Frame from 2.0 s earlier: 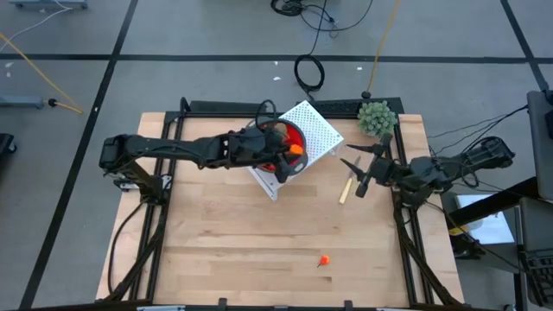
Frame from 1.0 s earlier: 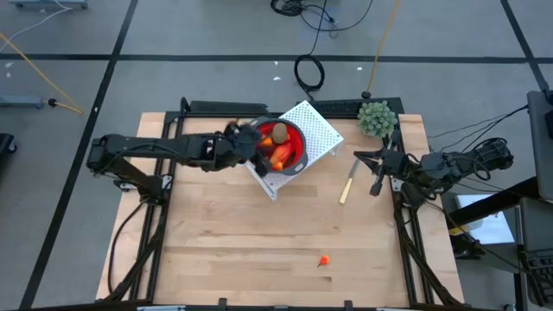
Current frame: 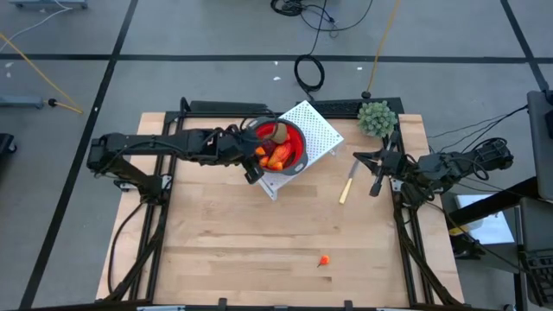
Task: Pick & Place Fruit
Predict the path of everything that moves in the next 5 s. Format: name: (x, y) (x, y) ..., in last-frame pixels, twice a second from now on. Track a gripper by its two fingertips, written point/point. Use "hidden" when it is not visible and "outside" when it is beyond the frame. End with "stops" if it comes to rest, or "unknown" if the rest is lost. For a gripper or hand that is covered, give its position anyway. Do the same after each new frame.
robot's left gripper: (258, 148)/(262, 156) (258, 149)/(262, 157) (259, 151)/(264, 159) (258, 150)/(265, 161) (250, 142)/(259, 153) (247, 155)/(252, 163) (249, 180)/(249, 180) (254, 204)/(254, 205) (247, 222)/(247, 222) (242, 223)/(242, 223) (242, 224)/(242, 225)
robot's right gripper: (354, 154)/(354, 154) (354, 154)/(354, 154) (354, 153)/(354, 153) (354, 153)/(354, 153) (353, 156)/(353, 156) (346, 185)/(346, 184) (341, 212)/(341, 211) (339, 247)/(339, 247) (332, 261)/(332, 261) (329, 265)/(327, 261) (330, 268)/(324, 255)

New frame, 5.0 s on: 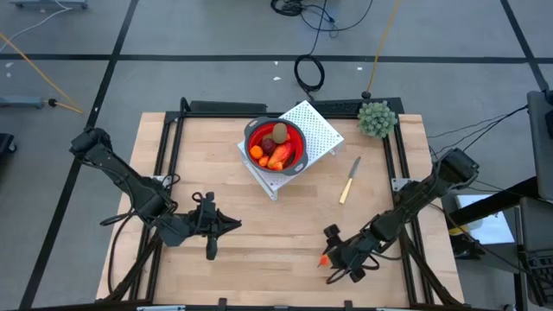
small red-orange pepper: (324, 260) (324, 260) (323, 261) (320, 256) (315, 241) (310, 225) (308, 208) (308, 196) stops
robot's left gripper: (242, 224)/(242, 225) (242, 224)/(242, 225) (242, 224)/(242, 225) (245, 220)/(245, 221) (251, 218)/(251, 219) (254, 203)/(254, 214) (270, 196)/(270, 211) (296, 189)/(297, 206) (305, 188)/(306, 205) (307, 186)/(307, 200) (308, 190)/(307, 195)
robot's right gripper: (330, 268)/(324, 255) (326, 268)/(320, 256) (325, 264)/(321, 256) (322, 262)/(319, 255) (314, 247)/(312, 240) (309, 230)/(307, 222) (306, 211)/(304, 203) (305, 201)/(304, 192) stops

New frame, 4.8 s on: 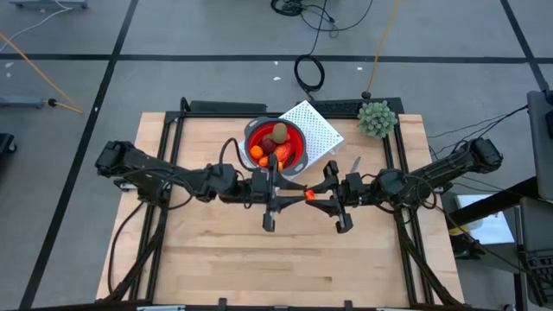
small red-orange pepper: (309, 194) (309, 195) (310, 196) (308, 198) (305, 180) (301, 163) (294, 156) (285, 158) (283, 158) (286, 161) (287, 162)
robot's left gripper: (308, 188)/(307, 196) (308, 192)/(308, 193) (308, 194)/(308, 194) (307, 196)/(307, 196) (309, 181)/(309, 181) (307, 159)/(307, 159) (297, 149)/(297, 149) (288, 149)/(288, 149) (287, 148)/(287, 148) (288, 152)/(288, 153) (282, 144)/(286, 150)
robot's right gripper: (307, 199)/(305, 191) (307, 199)/(305, 191) (307, 200)/(305, 190) (304, 203)/(302, 188) (303, 211)/(301, 198) (312, 217)/(311, 214) (327, 212)/(327, 212) stops

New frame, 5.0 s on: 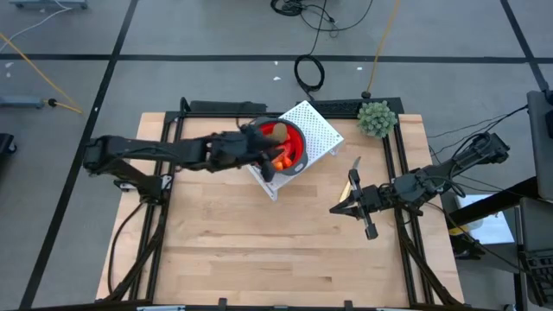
robot's left gripper: (281, 143)/(285, 149) (268, 154)/(269, 158) (267, 169)/(268, 170) (251, 181)/(251, 181) (230, 183)/(230, 183) (218, 182)/(218, 182) (217, 180)/(217, 180) (217, 180)/(217, 181) (217, 184)/(217, 185) stops
robot's right gripper: (331, 210)/(330, 210) (331, 210)/(330, 210) (330, 209)/(330, 209) (329, 206)/(329, 206) (330, 191)/(330, 191) (336, 184)/(336, 184) (343, 185)/(343, 185) (344, 181)/(344, 181) (359, 192)/(359, 192) (355, 190)/(355, 190) (354, 190)/(360, 191)

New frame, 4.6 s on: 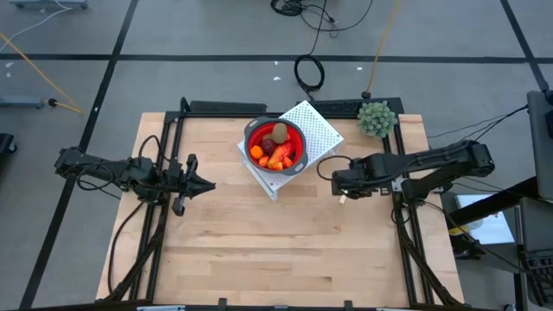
knife with cream handle: (350, 181) (350, 181) (350, 181) (350, 181) (350, 181) (352, 182) (354, 184) (354, 184) (350, 171) (346, 158) (340, 144)
robot's right gripper: (356, 190)/(357, 190) (352, 189)/(359, 190) (344, 189)/(355, 191) (343, 191)/(352, 195) (342, 190)/(349, 192) (347, 194)/(351, 195) (351, 195)/(354, 196) (352, 196)/(355, 197) (353, 192)/(356, 192) (349, 183)/(352, 184) (344, 160)/(347, 160)

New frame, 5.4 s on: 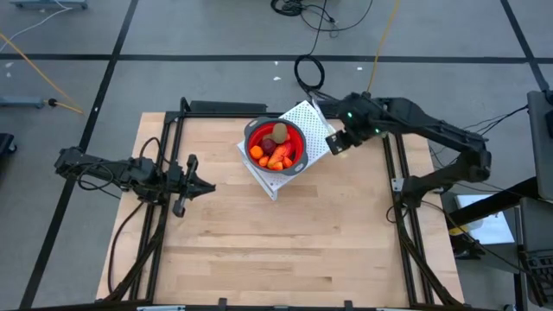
knife with cream handle: (327, 127) (321, 120) (313, 125) (314, 129) stops
robot's right gripper: (335, 145)/(338, 144) (331, 135)/(333, 133) (321, 138)/(324, 137) (320, 139)/(323, 138) (322, 141)/(325, 139) (323, 141)/(325, 139) (324, 143)/(327, 142) (323, 142)/(326, 140) (321, 141)/(327, 138) (329, 131)/(333, 128) (331, 137)/(331, 136)

